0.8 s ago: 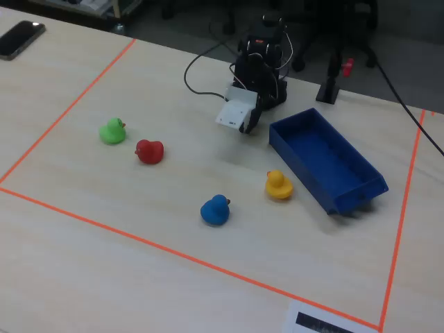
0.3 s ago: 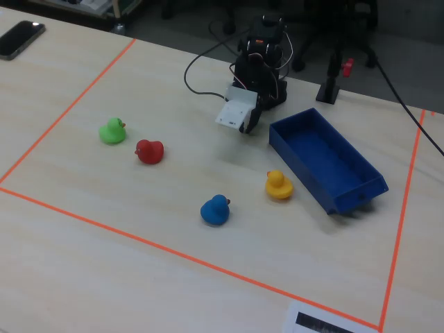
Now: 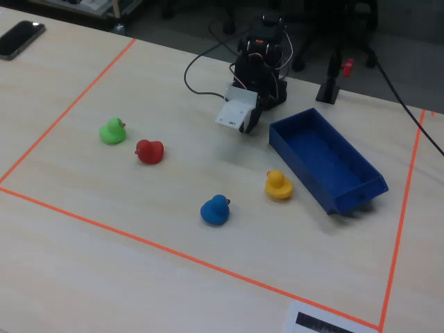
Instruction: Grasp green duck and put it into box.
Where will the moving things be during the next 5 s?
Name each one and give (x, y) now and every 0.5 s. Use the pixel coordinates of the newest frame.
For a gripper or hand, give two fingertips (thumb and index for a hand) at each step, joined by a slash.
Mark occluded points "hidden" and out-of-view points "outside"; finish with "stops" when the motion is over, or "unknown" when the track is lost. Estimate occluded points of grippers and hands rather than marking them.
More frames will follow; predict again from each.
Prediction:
gripper: (244, 132)/(244, 132) (244, 132)/(244, 132) (244, 132)/(244, 132) (244, 132)/(244, 132) (243, 132)/(243, 132) (156, 88)/(162, 96) (84, 61)/(81, 77) (114, 97)/(113, 114) (104, 86)/(100, 101) (110, 102)/(109, 118) (107, 116)/(107, 132)

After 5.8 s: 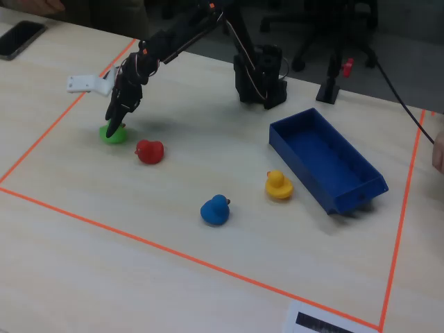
green rubber duck: (112, 132) (112, 132) (112, 132) (112, 131) (110, 125) (192, 117) hidden hidden (302, 140) stops
human hand on the left: (64, 8)/(55, 12) (63, 7)/(55, 11) (64, 7)/(56, 10) (66, 7)/(58, 11) (65, 9)/(59, 13) (69, 15)/(70, 30) (72, 17)/(77, 39) stops
human hand on the right: (434, 161)/(441, 171) (430, 166)/(439, 177) (431, 170)/(440, 180) (435, 171)/(441, 180) (436, 169)/(442, 178) outside outside outside outside outside outside
gripper: (106, 121)/(105, 138) (106, 127)/(105, 144) (110, 131)/(111, 148) (113, 130)/(114, 144) (110, 128)/(110, 130) (172, 119)/(173, 121) (316, 125)/(320, 126) (308, 137)/(333, 146) (229, 115)/(229, 115) (229, 133)/(229, 133) (240, 131)/(240, 131)

